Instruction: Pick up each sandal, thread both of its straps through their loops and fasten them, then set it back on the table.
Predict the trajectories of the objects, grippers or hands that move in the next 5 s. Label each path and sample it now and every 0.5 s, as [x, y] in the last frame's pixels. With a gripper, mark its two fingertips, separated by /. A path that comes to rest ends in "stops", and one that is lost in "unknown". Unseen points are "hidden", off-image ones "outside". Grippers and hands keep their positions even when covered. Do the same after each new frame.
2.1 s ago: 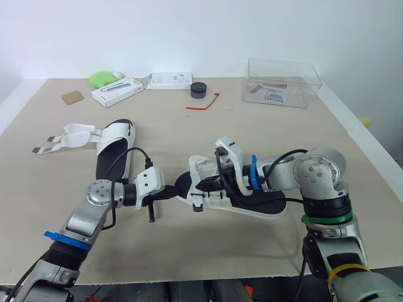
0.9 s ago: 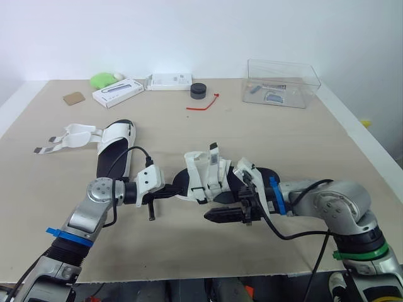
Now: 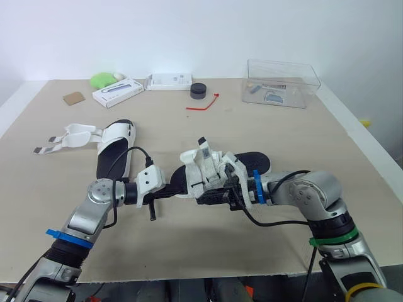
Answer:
white and black sandal: [219, 172] [220, 176] [225, 179] stops
right gripper: [199, 198]/[196, 201] [213, 225]/[211, 229] [215, 224]/[210, 241] [202, 174]/[210, 209] [195, 192]/[208, 217] [192, 203]/[203, 219] [190, 208]/[194, 215] [183, 193]/[185, 197] [188, 162]/[188, 166] [190, 158]/[190, 161] [187, 156]/[187, 159]

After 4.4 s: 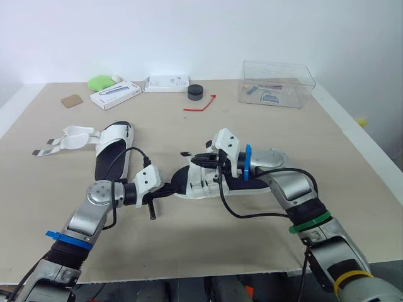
white and black sandal: [224, 179] [224, 179] [224, 179] [224, 179] [225, 179] [220, 179] [220, 180] [221, 175] [238, 141] [259, 148] [255, 148]
left gripper: [181, 187]/[179, 191] [181, 187]/[179, 191] [181, 187]/[179, 191] [182, 187]/[181, 191] [184, 187]/[183, 191] [180, 177]/[183, 192] [174, 171]/[180, 203] [173, 170]/[181, 202] [173, 168]/[183, 199] [177, 165]/[187, 196] [177, 165]/[187, 196]
right gripper: [191, 158]/[191, 161] [188, 156]/[188, 159] [185, 154]/[185, 157] [195, 140]/[194, 146] [214, 117]/[210, 128] [242, 145]/[240, 167] [222, 154]/[222, 174] [224, 156]/[225, 161] [251, 130]/[249, 134] [271, 135]/[267, 137] [269, 139]/[263, 144]

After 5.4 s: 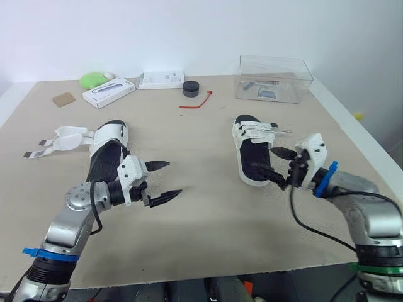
white and black sandal: [108, 152] [108, 152] [108, 151] [108, 150] [107, 149] [109, 149] [139, 162] [171, 195] stops
left gripper: [170, 163]/[183, 190] [130, 149]/[146, 161] [113, 141]/[130, 147] [113, 137]/[128, 142] [118, 137]/[126, 141] [123, 139]/[127, 142] [154, 165]/[156, 168] [175, 206]/[177, 211] [173, 209]/[176, 219] [158, 194]/[166, 225] [142, 169]/[155, 189]
right gripper: [269, 149]/[250, 165] [210, 144]/[206, 168] [184, 142]/[186, 170] [181, 143]/[181, 172] [185, 137]/[182, 161] [190, 128]/[183, 148] [193, 129]/[185, 150] [204, 137]/[197, 160] [208, 141]/[203, 165] [213, 158]/[213, 183] [211, 183]/[212, 196]

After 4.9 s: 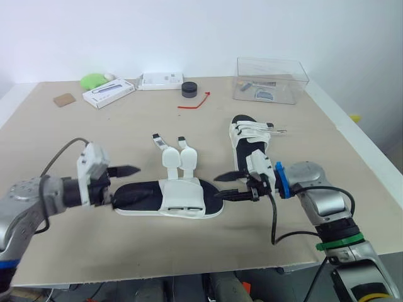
white and black sandal: [171, 196] [169, 196] [168, 196] [167, 196] [167, 196] [167, 196] [166, 191] [166, 187] [165, 189] [163, 190] [162, 192]
left gripper: [141, 169]/[153, 193] [147, 167]/[162, 176] [159, 154]/[170, 159] [171, 141]/[178, 142] [171, 130]/[174, 131] [168, 135]/[171, 137] [171, 154]/[172, 157] [174, 173]/[174, 177] [168, 186]/[170, 195] [161, 199]/[166, 212] [154, 211]/[162, 230]
right gripper: [213, 179]/[213, 195] [205, 198]/[206, 202] [203, 197]/[204, 201] [201, 197]/[202, 201] [201, 197]/[202, 201] [201, 197]/[202, 201] [201, 190]/[202, 193] [201, 182]/[202, 186] [200, 181]/[201, 185] [199, 179]/[200, 183] [198, 177]/[199, 181]

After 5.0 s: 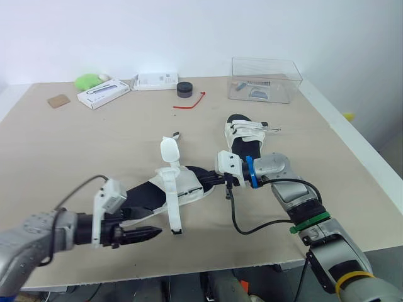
left gripper: [154, 211]/[162, 230] [172, 214]/[176, 220] [175, 194]/[177, 196] [174, 181]/[177, 182] [178, 182]/[181, 184] [181, 184]/[183, 185] [179, 186]/[182, 187] [181, 182]/[183, 184] [184, 180]/[186, 181] [182, 184]/[184, 186] [187, 188]/[190, 189]

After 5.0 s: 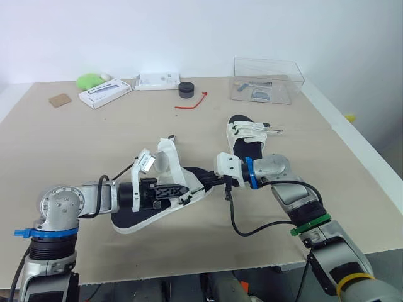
white and black sandal: [163, 196] [163, 197] [163, 197] [165, 193] [167, 192] [166, 192] [166, 192] [166, 190] [166, 187] [162, 193] [162, 194]
left gripper: [187, 188]/[190, 189] [188, 195]/[191, 198] [169, 164]/[190, 171] [180, 178]/[190, 182] [182, 191]/[187, 197] [172, 206]/[180, 219] [164, 229]/[172, 244] [169, 221]/[178, 234] [178, 206]/[187, 215] [177, 226]/[179, 228] [175, 218]/[178, 220]

